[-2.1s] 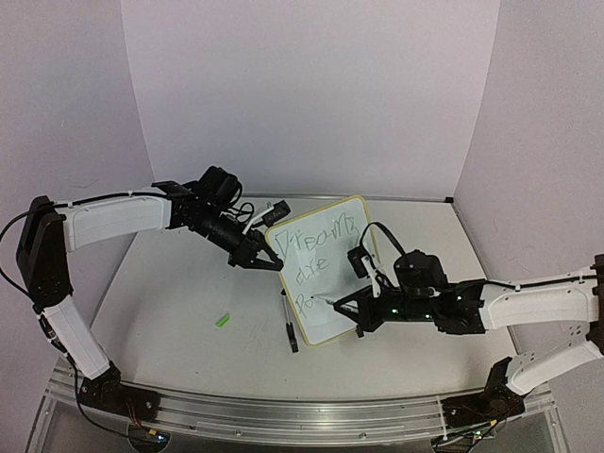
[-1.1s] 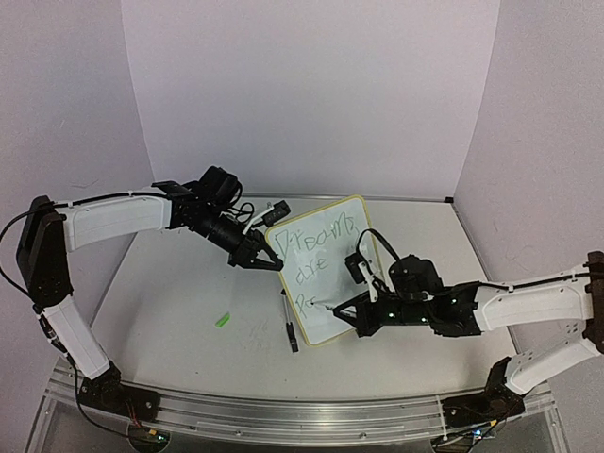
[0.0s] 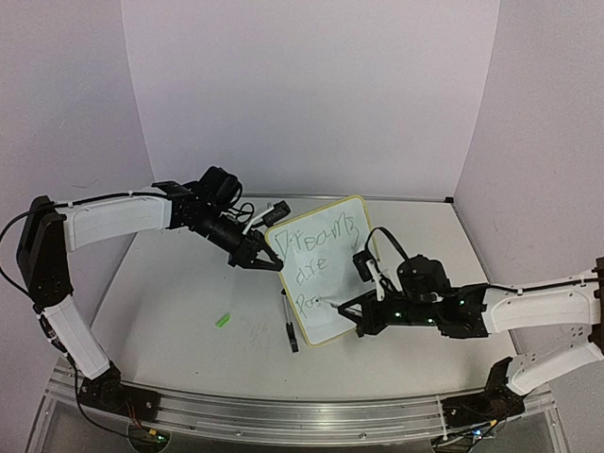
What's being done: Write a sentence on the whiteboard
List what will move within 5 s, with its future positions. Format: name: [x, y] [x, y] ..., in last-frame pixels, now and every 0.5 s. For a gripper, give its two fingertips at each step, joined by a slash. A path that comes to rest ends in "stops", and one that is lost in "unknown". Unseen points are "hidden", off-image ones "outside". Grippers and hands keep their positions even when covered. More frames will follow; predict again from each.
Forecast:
white marker: [340, 308] [344, 302] [344, 305] [350, 307] [350, 305] [359, 299] [358, 300] [356, 299] [357, 300] stops
right gripper: [338, 310]/[339, 306] [341, 304]/[342, 300] [341, 309]/[342, 304] [348, 310]/[349, 305] [348, 308]/[349, 303] [357, 301]/[358, 297] [356, 304]/[357, 299] stops

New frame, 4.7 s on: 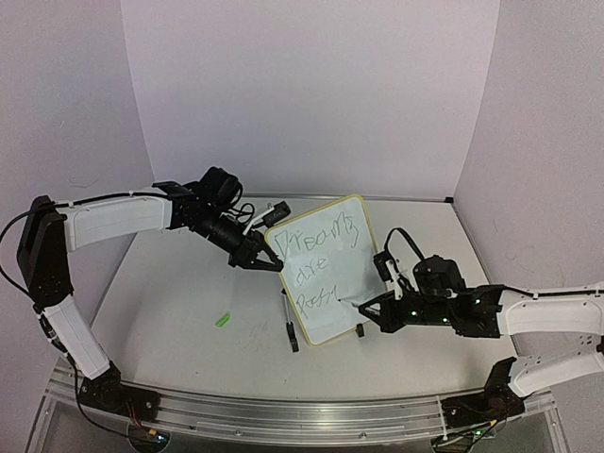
white marker: [360, 308] [358, 301] [356, 294] [356, 290] [359, 286] [363, 295] [367, 301] [365, 299] [366, 295] [369, 291] [369, 296]
right gripper: [359, 310]/[360, 306] [356, 304]/[357, 299] [354, 298]/[355, 293] [354, 294]/[355, 289] [357, 290]/[358, 285] [361, 299]/[362, 294] [366, 304]/[367, 299] [364, 302]/[365, 298] [365, 299]/[366, 294] [368, 295]/[369, 291] [367, 300]/[369, 296]

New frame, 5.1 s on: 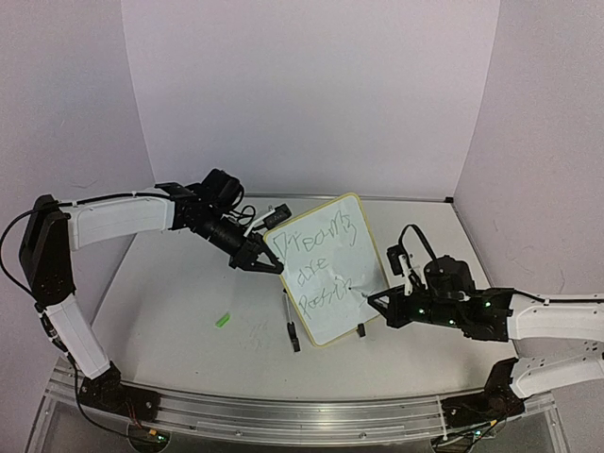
white marker: [369, 298] [370, 292] [368, 284] [369, 286] [375, 296] [379, 294] [379, 290] [379, 285] [380, 285] [380, 289] [382, 292]
right gripper: [367, 302]/[369, 297] [368, 296]/[370, 291] [367, 288]/[368, 283] [368, 290]/[369, 285] [374, 300]/[375, 295] [378, 298]/[379, 293] [378, 294]/[379, 289] [378, 289]/[379, 284] [378, 289]/[380, 284] [378, 293]/[380, 289] [381, 296]/[382, 291]

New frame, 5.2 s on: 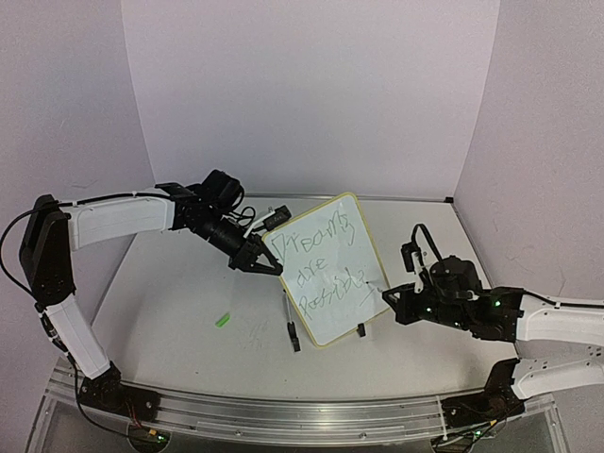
yellow-framed whiteboard: [327, 269] [327, 269] [327, 269] [327, 269] [327, 269] [321, 273] [315, 274] [316, 266] [314, 264] [309, 267] [308, 267]
white marker: [383, 293] [391, 284] [389, 292] [389, 293] [397, 281] stops
left gripper: [281, 273]/[283, 269] [281, 273]/[283, 269] [281, 273]/[283, 269] [281, 273]/[283, 269] [280, 274]/[282, 270] [276, 273]/[278, 269] [271, 265]/[273, 260] [272, 253]/[273, 248] [268, 247]/[270, 242] stops
right gripper: [382, 296]/[383, 292] [391, 287]/[392, 282] [388, 295]/[389, 290] [388, 295]/[389, 291] [395, 285]/[397, 280] stops

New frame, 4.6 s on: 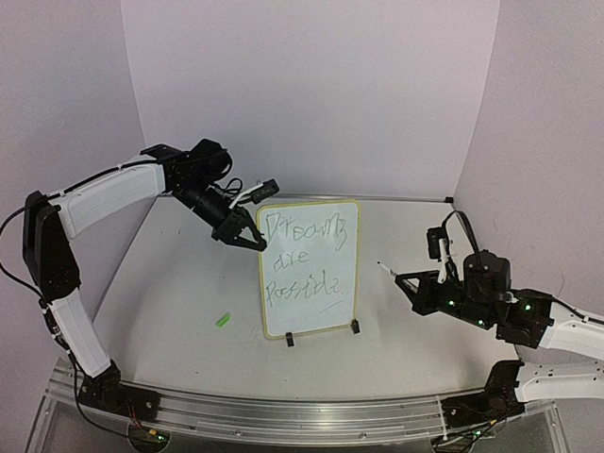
left gripper: [265, 248]/[267, 243] [264, 249]/[266, 244] [264, 249]/[266, 244] [264, 249]/[266, 244] [268, 247]/[270, 242] [270, 247]/[271, 241] [265, 251]/[266, 245] [241, 261]/[242, 256] [229, 296]/[233, 290] [224, 322]/[231, 315] [223, 326]/[232, 321]

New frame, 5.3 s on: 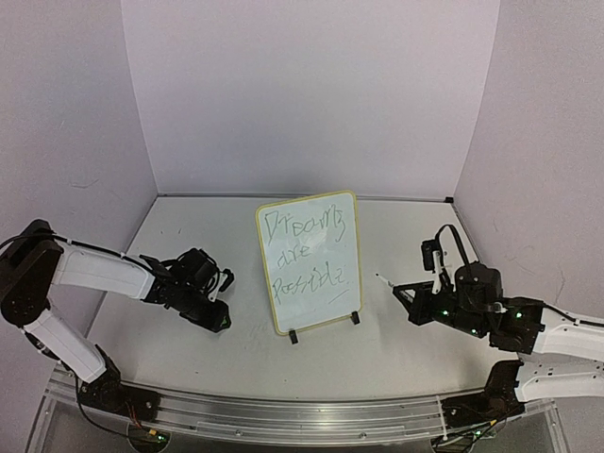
white marker: [395, 288] [396, 288] [372, 283] [351, 289] [334, 307] [327, 312] [323, 316] [323, 317] [327, 318] [329, 319] [325, 322]
green marker cap: [223, 320] [225, 317] [225, 268] [238, 270] [262, 319] [272, 329] [277, 328] [278, 330] stops
left gripper: [221, 329]/[230, 324] [223, 325]/[226, 320] [223, 276]/[226, 271] [234, 278]/[237, 273] [254, 324]/[258, 320] [264, 335]/[268, 330] [268, 334]/[272, 329] [270, 335]/[274, 330] stops
right gripper: [393, 292]/[394, 287] [394, 291]/[395, 286] [370, 286]/[371, 281] [350, 293]/[350, 288] [332, 309]/[332, 305] [326, 315]/[325, 310] [323, 318]/[322, 313] [322, 320]/[321, 315] [327, 321]/[326, 315] [328, 323]/[327, 317] [325, 325]/[324, 320]

